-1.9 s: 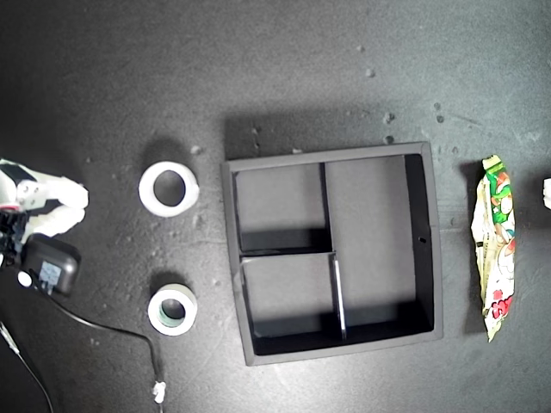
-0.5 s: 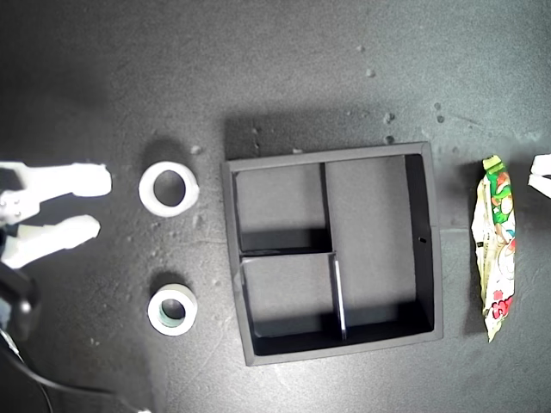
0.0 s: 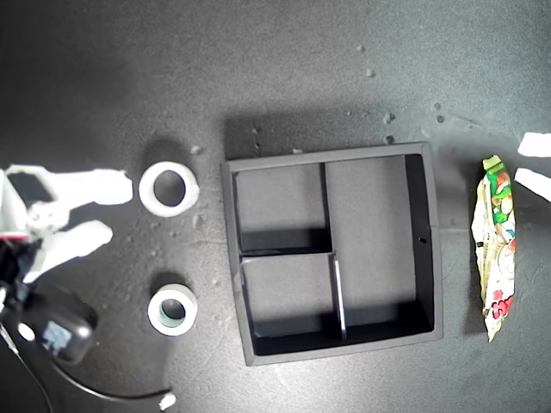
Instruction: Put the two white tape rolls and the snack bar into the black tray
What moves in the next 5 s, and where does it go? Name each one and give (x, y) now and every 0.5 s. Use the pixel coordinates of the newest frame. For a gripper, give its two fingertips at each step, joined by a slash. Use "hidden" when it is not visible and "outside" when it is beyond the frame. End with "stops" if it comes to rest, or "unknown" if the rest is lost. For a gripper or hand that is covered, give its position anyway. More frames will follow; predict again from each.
thin white tape roll: (169, 189) (169, 189) (173, 186) (176, 182) (180, 179) (214, 186) (248, 194) (274, 203) (268, 218) stops
colorful wrapped snack bar: (495, 246) (495, 246) (495, 246) (495, 246) (495, 246) (495, 246) (495, 246) (495, 246) (495, 246) (499, 241) (509, 222)
robot's left gripper: (115, 226)/(125, 202) (133, 230)/(147, 209) (154, 229)/(170, 209) (151, 207)/(159, 195) (172, 200)/(173, 198) (242, 226)/(244, 224) (261, 228)/(264, 226) (243, 229)/(264, 206) (139, 310)/(154, 288) (156, 350)/(170, 332) (153, 344)/(167, 326)
robot's right gripper: (509, 169)/(511, 159) (509, 168)/(512, 151) (517, 208)/(526, 163) (523, 245)/(530, 211) outside (513, 238)/(511, 207) (524, 239)/(493, 210) (540, 236)/(507, 207) (529, 249)/(497, 229) (508, 237)/(502, 233) (517, 215)/(516, 213)

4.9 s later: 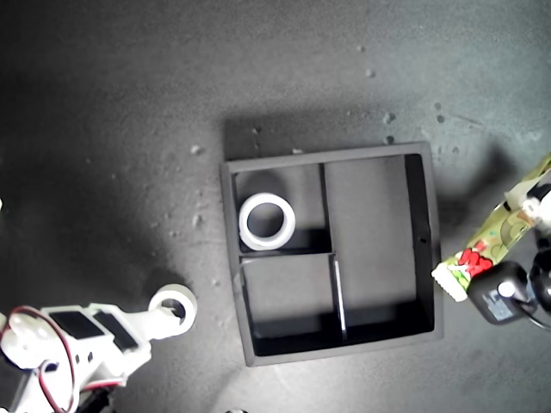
white tape roll with green core: (173, 310) (173, 310) (173, 310) (170, 307) (156, 308) (220, 347) (289, 324) (287, 282) (310, 294) stops
colorful wrapped snack bar: (510, 222) (504, 222) (434, 225) (419, 222) (354, 232) stops
robot's left gripper: (154, 348)/(167, 331) (154, 343)/(168, 327) (153, 347)/(167, 331) (159, 334)/(171, 319) (157, 319)/(159, 317) (210, 353)/(213, 351) (269, 343)/(272, 340) (256, 351)/(285, 332) (139, 271)/(139, 270) (81, 215)/(81, 214) (83, 203)/(83, 203)
robot's right gripper: (516, 213)/(515, 211) (498, 213)/(496, 211) (416, 211)/(414, 210) (404, 208)/(402, 208) (395, 214)/(372, 210) (453, 174)/(452, 172) (508, 200)/(507, 200) (538, 218)/(538, 217) (529, 216)/(529, 215) (520, 192)/(520, 192) (530, 191)/(530, 191)

